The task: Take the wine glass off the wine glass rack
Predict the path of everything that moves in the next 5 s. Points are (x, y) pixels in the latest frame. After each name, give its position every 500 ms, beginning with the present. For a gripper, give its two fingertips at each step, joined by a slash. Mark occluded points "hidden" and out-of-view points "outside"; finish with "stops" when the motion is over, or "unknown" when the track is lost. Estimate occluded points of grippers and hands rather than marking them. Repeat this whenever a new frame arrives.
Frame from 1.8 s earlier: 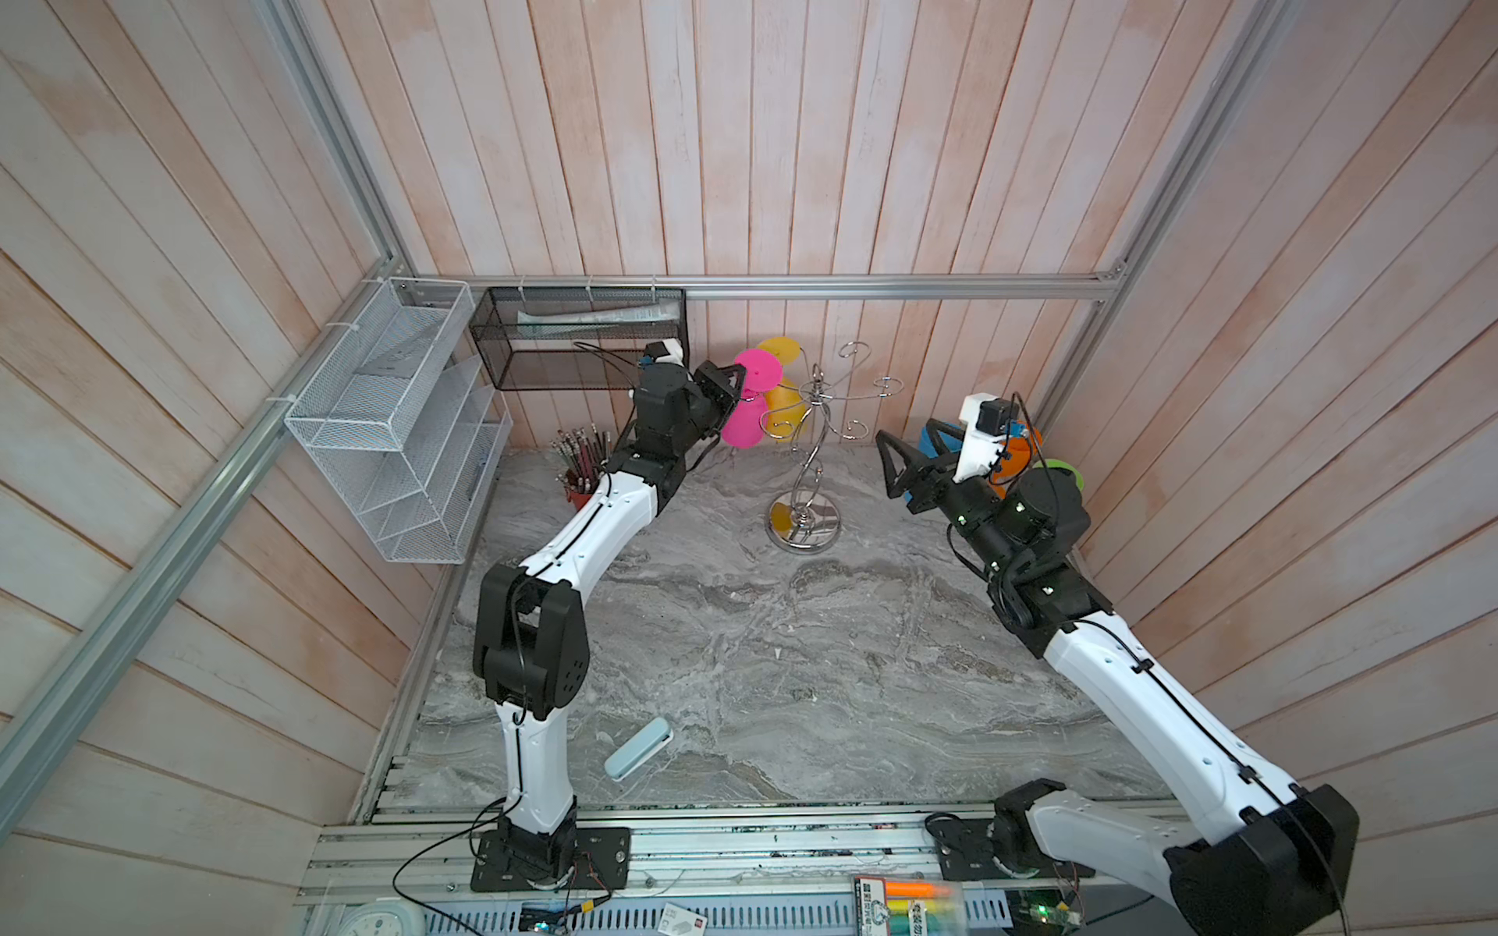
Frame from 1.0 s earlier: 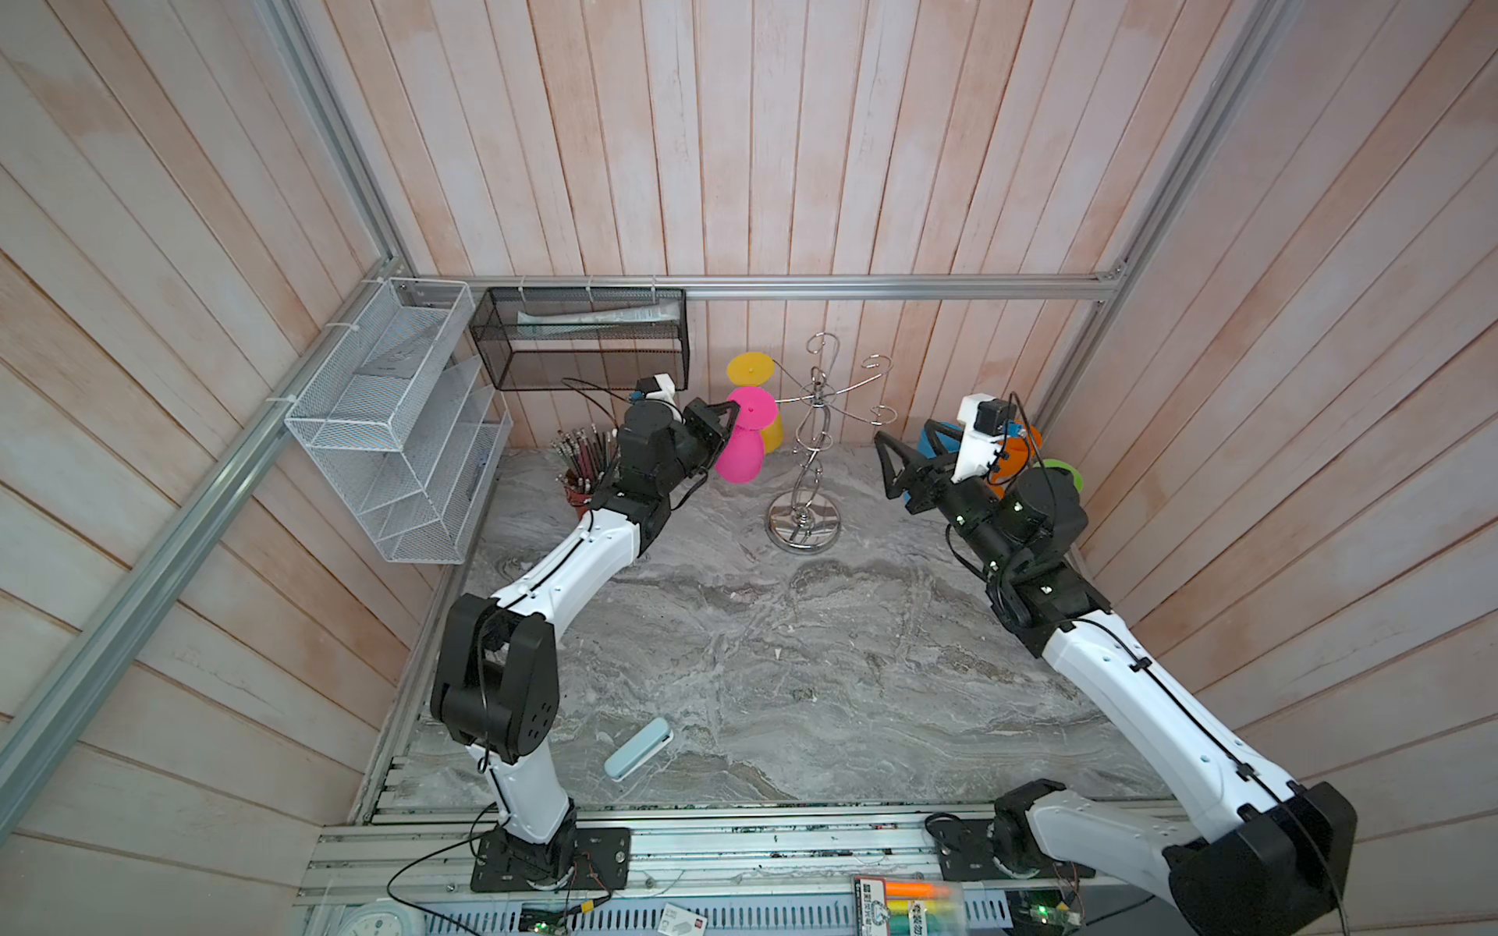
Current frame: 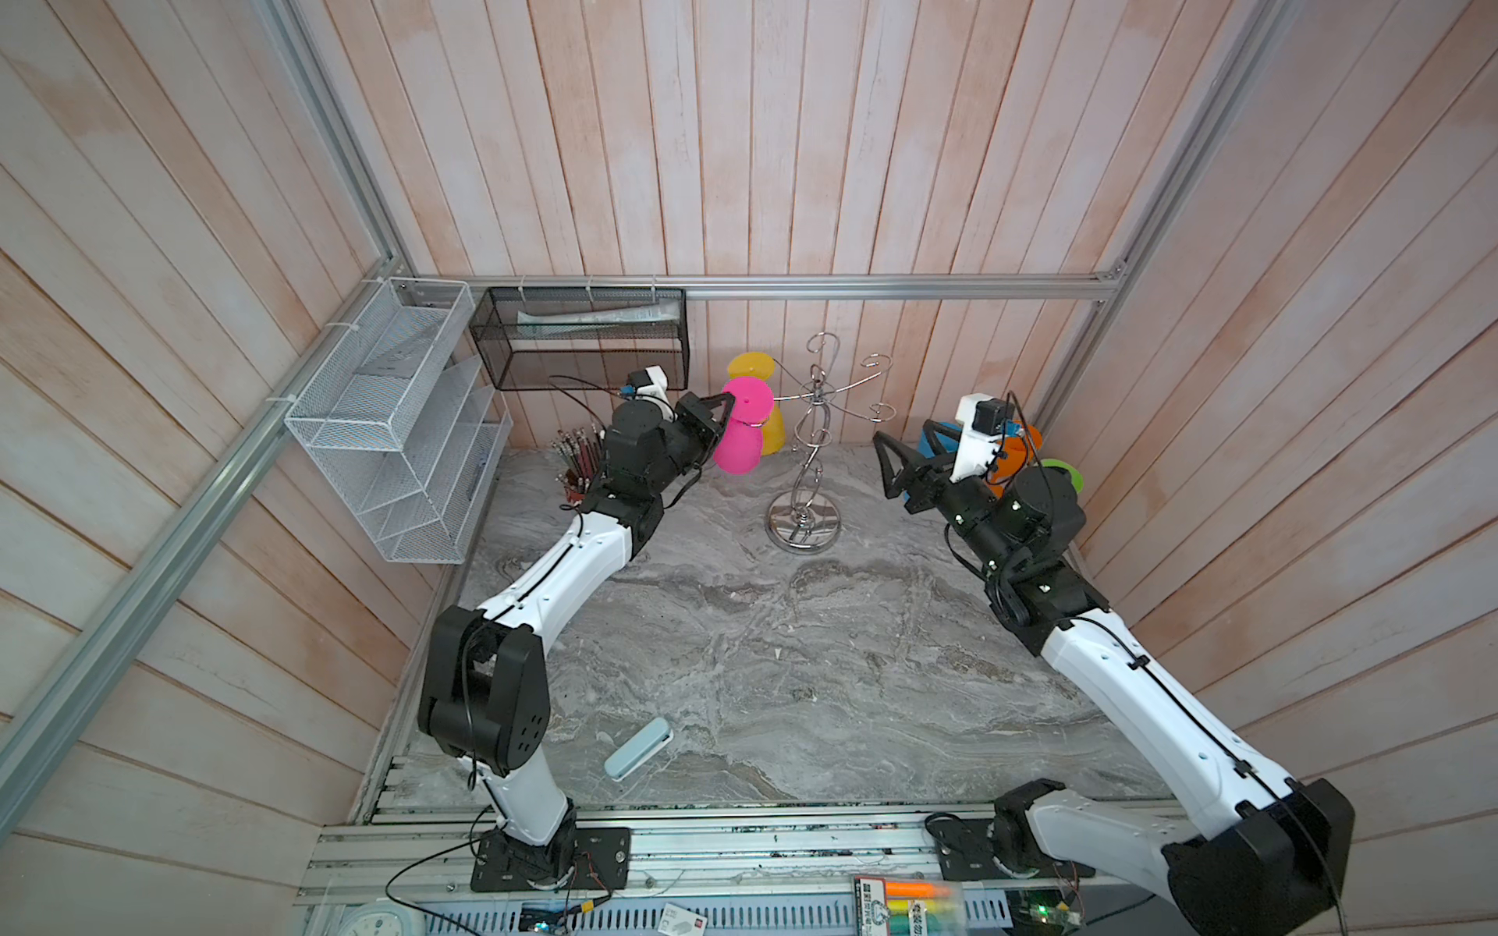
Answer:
pink wine glass: (742, 428) (746, 414) (754, 414) (765, 428) (758, 452) (755, 465) (744, 517) (741, 544) (734, 566) (747, 576) (757, 573)
robot's left gripper: (730, 397)/(731, 396) (735, 384)/(735, 383) (744, 378)/(744, 377) (759, 398)/(759, 397) (752, 420)/(752, 419) (750, 435)/(750, 434) (742, 501)/(743, 501) (739, 549)/(740, 549) (757, 597)/(758, 598) (781, 635)/(782, 637) (800, 642)/(801, 643)
robot's right gripper: (877, 435)/(923, 424) (876, 435)/(921, 425) (875, 435)/(921, 424) (875, 435)/(921, 424) (875, 435)/(920, 424) (873, 434)/(919, 424) (854, 447)/(898, 437) (822, 501)/(866, 493) (824, 548)/(861, 548) (826, 558)/(856, 566) (840, 571)/(861, 587)

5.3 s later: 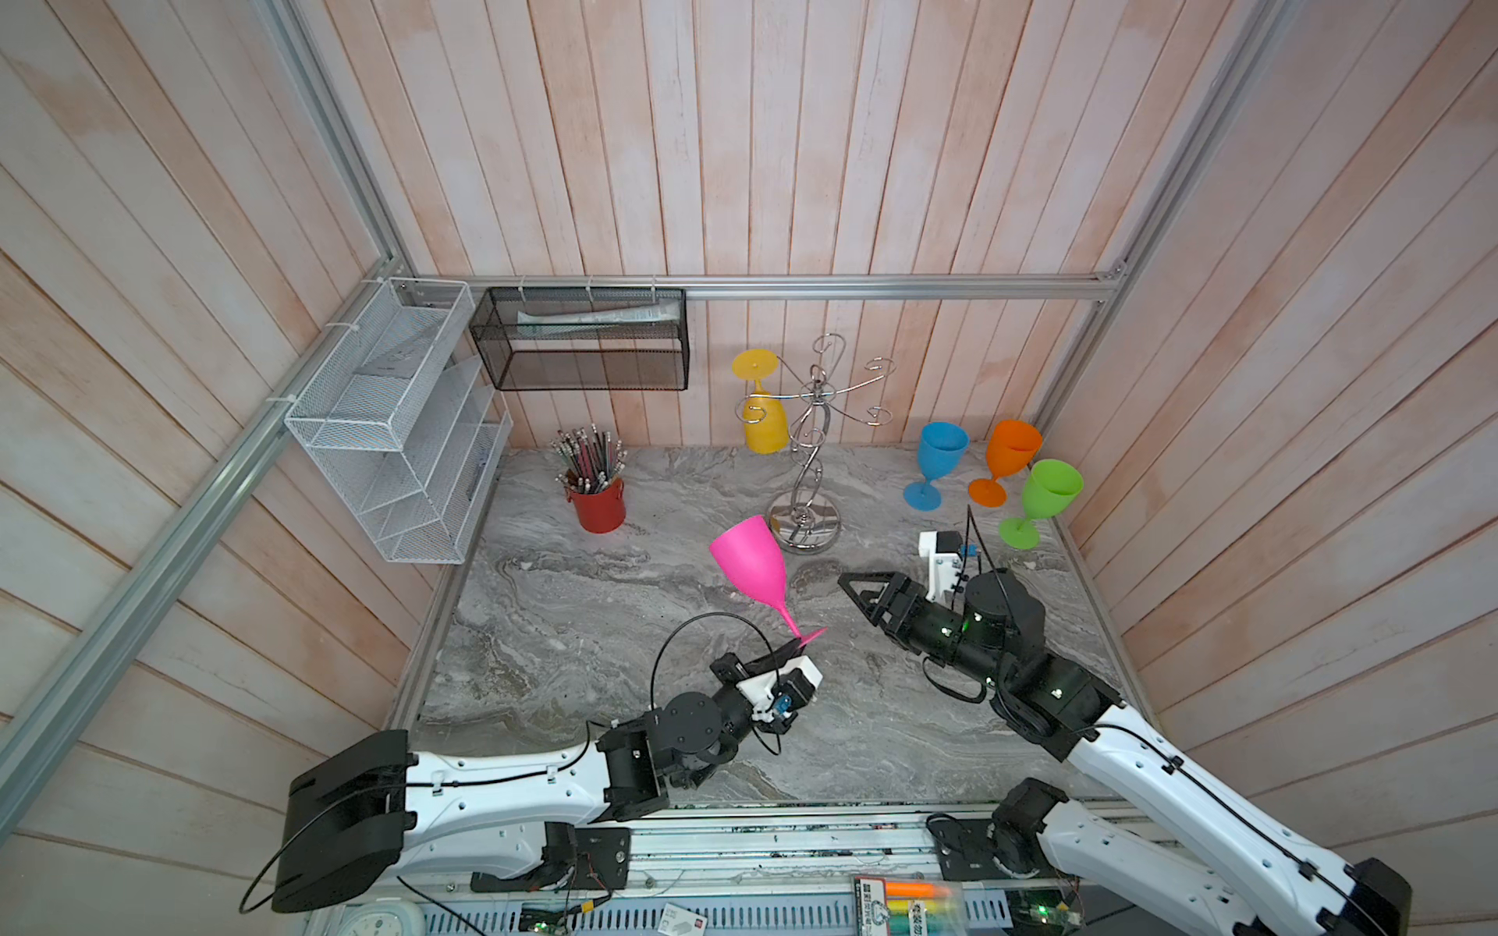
pink wine glass: (758, 569) (765, 569) (768, 569) (767, 568) (763, 562) (762, 553) (771, 556) (776, 555) (781, 552) (786, 550) (808, 597)
robot's left gripper: (800, 641)/(801, 643) (809, 641)/(810, 642) (813, 642)/(814, 643) (811, 644)/(812, 645) (810, 639)/(810, 640) (810, 627)/(811, 629) (813, 629)/(814, 630) (825, 633)/(826, 634) (825, 625)/(826, 626) stops
robot's right gripper: (842, 577)/(860, 594) (827, 600)/(843, 616) (821, 608)/(832, 617) (822, 605)/(823, 605) (826, 607)/(831, 611) (829, 607)/(844, 619) (840, 593)/(856, 606) (825, 590)/(839, 601) (835, 587)/(839, 590) stops

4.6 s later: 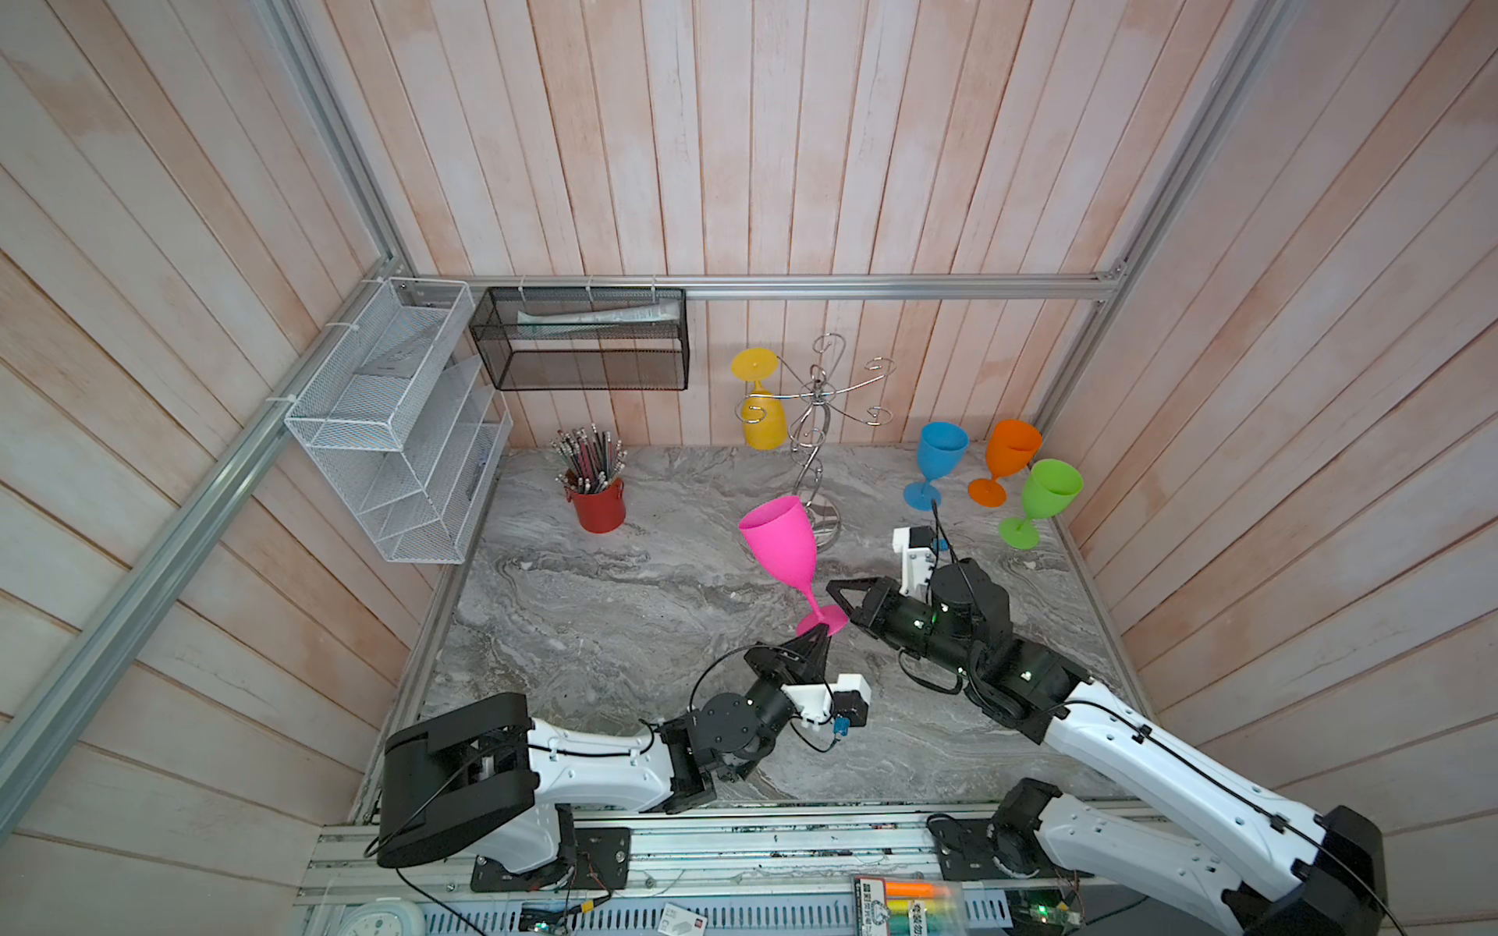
pink wine glass: (786, 550) (816, 615) (836, 660) (847, 665) (856, 649) (861, 636) (859, 634) stops
robot's left gripper: (826, 626)/(827, 628) (821, 617)/(828, 627) (789, 599)/(814, 626) (793, 608)/(819, 652) (804, 618)/(829, 661) (812, 605)/(832, 644) (820, 599)/(827, 641) (823, 608)/(824, 644) (827, 614)/(828, 634) stops
robot's right gripper: (830, 585)/(830, 585) (832, 587)/(832, 587) (848, 588)/(854, 592) (902, 586)/(923, 602) (902, 600)/(927, 614) (915, 601)/(939, 615) stops

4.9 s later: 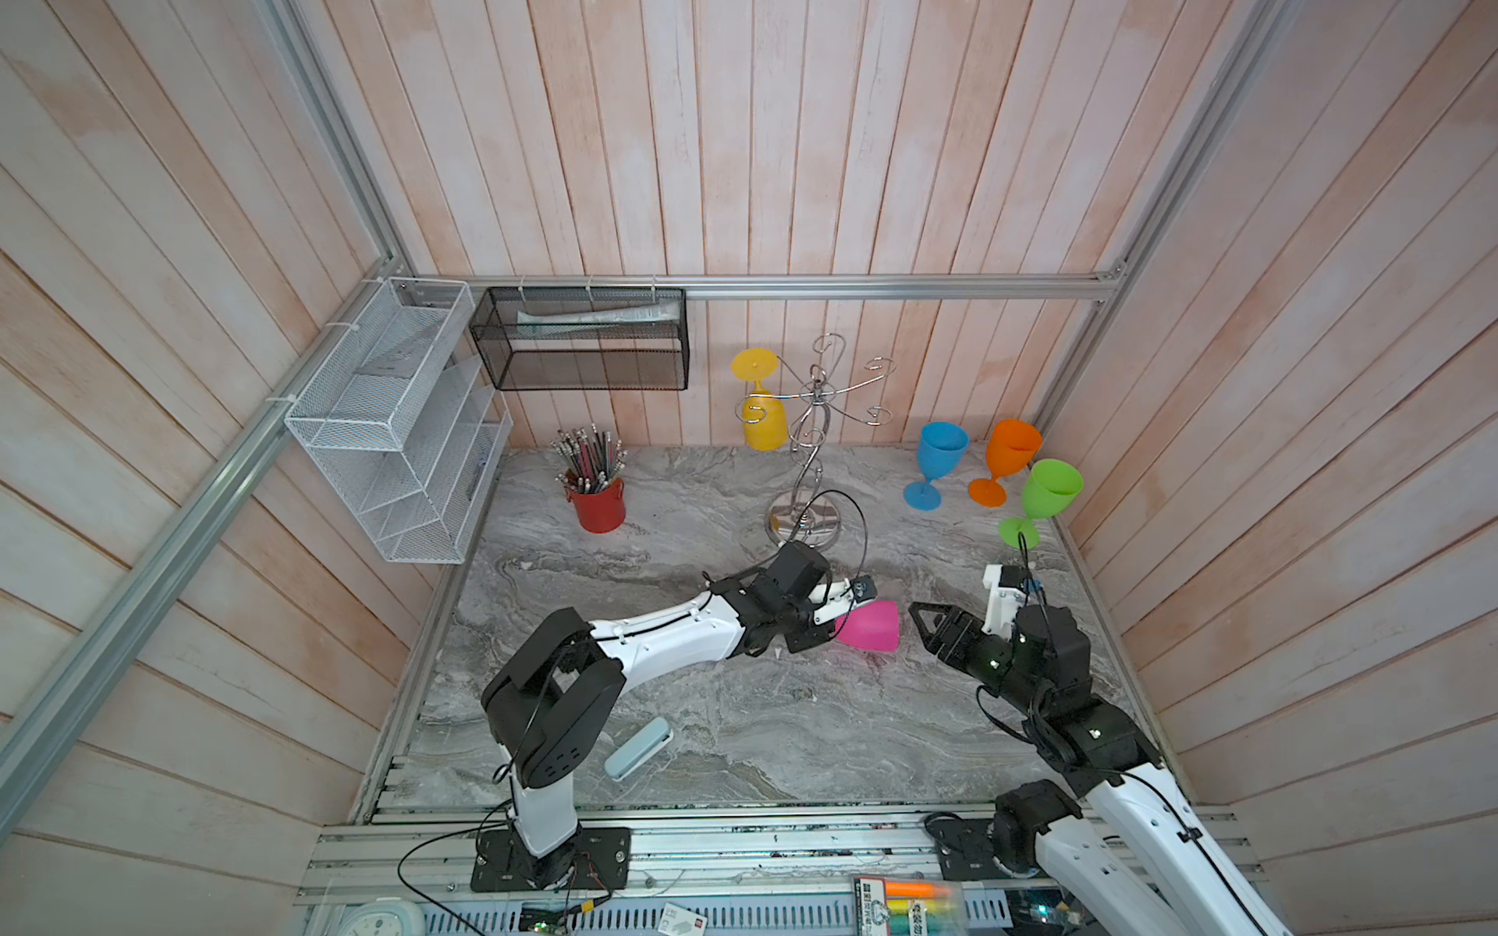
pink wine glass: (854, 625) (856, 625) (858, 625) (860, 625) (862, 625) (865, 625) (881, 603) (930, 566) (971, 545) stops
robot's left gripper: (826, 603)/(832, 622) (823, 600)/(829, 626) (821, 609)/(826, 641) (822, 614)/(827, 645) (824, 615)/(828, 643) (821, 604)/(826, 630) (826, 558)/(841, 600) (801, 556)/(836, 618) (763, 582)/(804, 645) (726, 559)/(778, 614) (651, 525)/(717, 558)
robot's right gripper: (914, 606)/(936, 618) (900, 612)/(924, 628) (898, 623)/(916, 639) (887, 624)/(900, 633) (875, 628)/(883, 634) (860, 620)/(860, 620) (870, 593)/(870, 593) (912, 572)/(913, 572) (968, 528)/(969, 529) (952, 545)/(954, 545) (946, 532)/(957, 534)

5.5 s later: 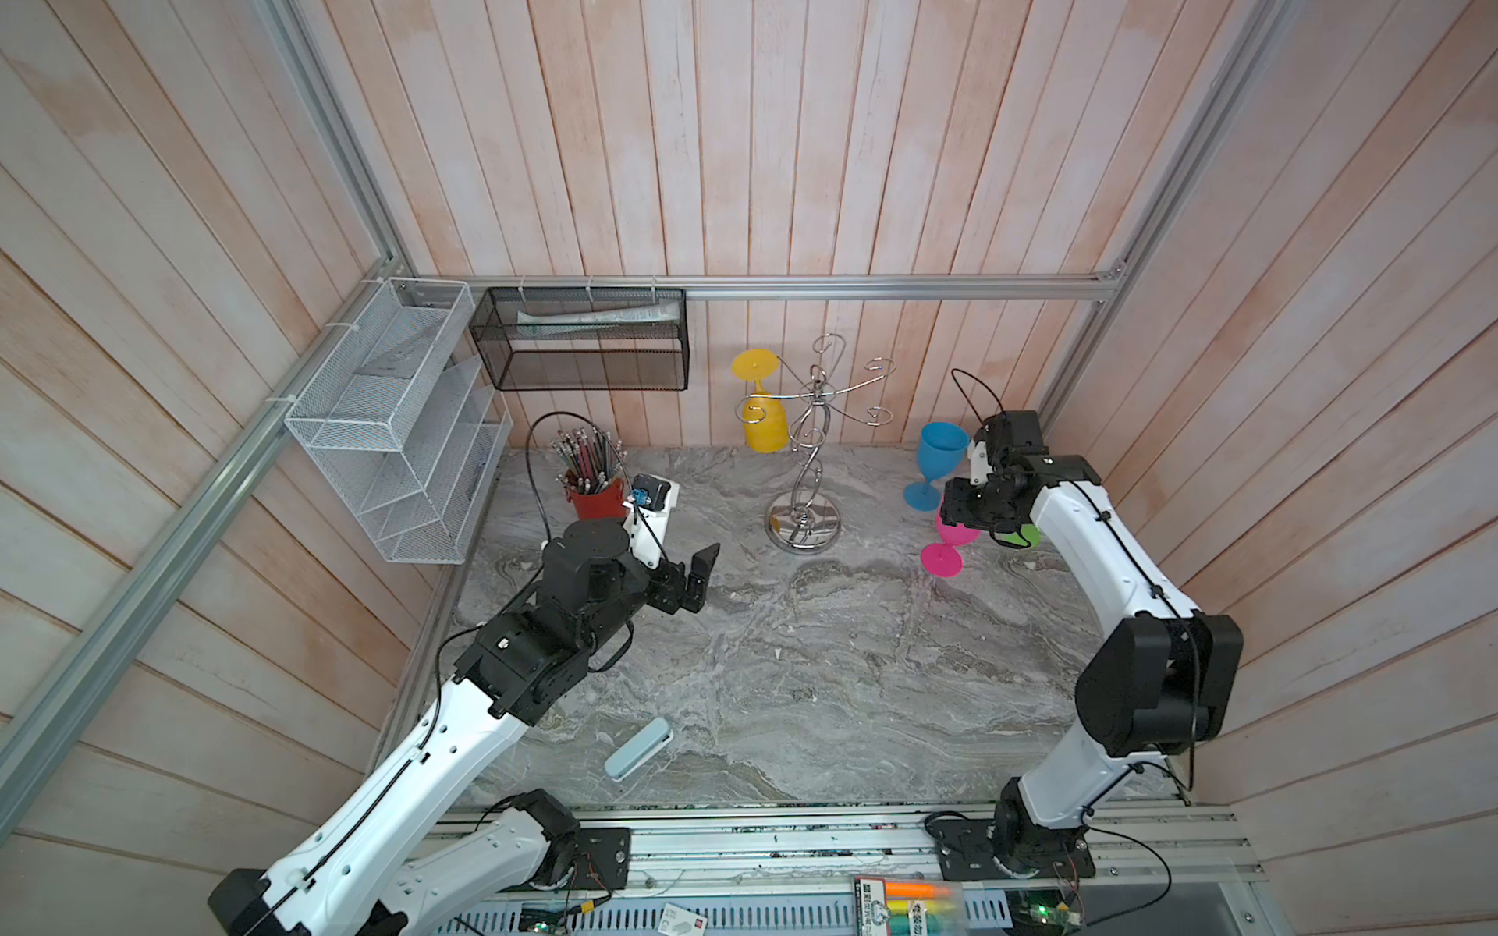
robot's left gripper: (651, 522)/(716, 549) (660, 513)/(724, 530) (679, 473)/(732, 471) (696, 453)/(735, 435) (697, 436)/(734, 415) (698, 421)/(730, 399) (720, 402)/(736, 384) (723, 386)/(736, 369) (730, 372)/(736, 362) (733, 362)/(734, 361) (725, 374)/(725, 373)
robot's right gripper: (942, 512)/(976, 517) (969, 470)/(1021, 480) (922, 482)/(968, 482) (866, 458)/(912, 446) (867, 425)/(910, 412) (912, 403)/(956, 395) (886, 435)/(922, 418) (890, 455)/(925, 430) (867, 466)/(899, 441) (857, 468)/(888, 445) (856, 466)/(886, 442)

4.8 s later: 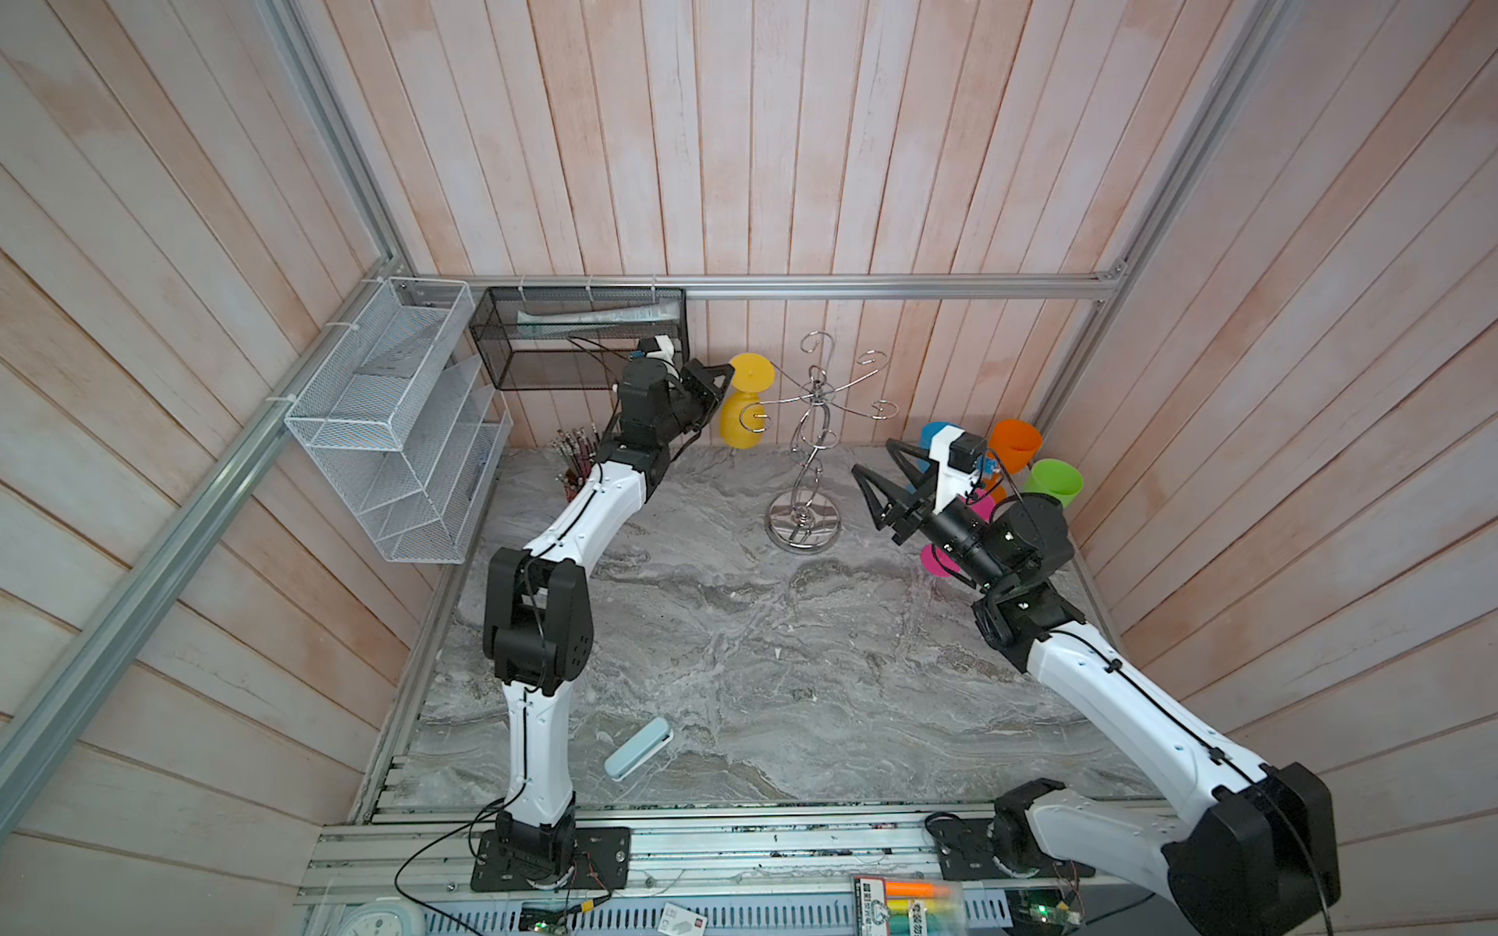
yellow wine glass: (744, 405) (737, 421) (739, 423) (738, 410) (741, 400) (758, 395) (767, 408) (739, 432) (724, 466) (749, 519) (774, 572)
robot's left gripper: (730, 368)/(731, 367) (722, 383)/(722, 382) (721, 388)/(722, 387) (719, 375)/(719, 375) (724, 365)/(724, 364) (746, 355)/(746, 354) (760, 374)/(760, 373) (725, 390)/(725, 390) (689, 439)/(689, 438) (727, 559)/(727, 560) (808, 656)/(809, 658)
robot's right gripper: (855, 468)/(885, 444) (856, 465)/(886, 441) (856, 465)/(886, 441) (855, 464)/(886, 441) (851, 466)/(882, 443) (851, 466)/(881, 443) (851, 466)/(881, 444) (850, 467)/(880, 445) (823, 478)/(852, 455) (848, 508)/(874, 506) (865, 560)/(881, 579)

